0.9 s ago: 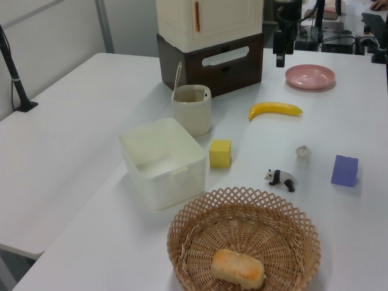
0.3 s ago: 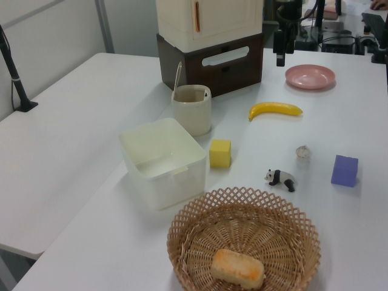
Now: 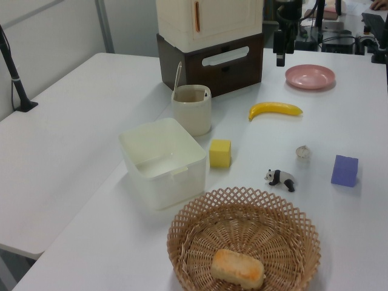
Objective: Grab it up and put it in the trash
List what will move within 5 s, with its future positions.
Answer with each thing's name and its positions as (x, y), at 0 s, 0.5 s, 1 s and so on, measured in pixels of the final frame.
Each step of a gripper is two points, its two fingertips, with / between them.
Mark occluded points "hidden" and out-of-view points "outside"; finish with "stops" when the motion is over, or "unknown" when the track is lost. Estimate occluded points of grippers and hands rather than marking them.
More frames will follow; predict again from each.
white garlic bulb: (303, 152) (303, 152) (303, 152) (303, 152) (303, 152) (293, 140) (265, 97) (226, 67) (201, 84) hidden hidden
black robot gripper: (281, 65)/(290, 53) (290, 70)/(297, 57) (309, 111)/(310, 95) (308, 141)/(308, 125) (304, 156)/(304, 141) (292, 148)/(292, 135) (263, 102)/(266, 92) (222, 71)/(228, 62) (197, 85)/(204, 76) (194, 74)/(203, 63) (213, 67)/(223, 55)

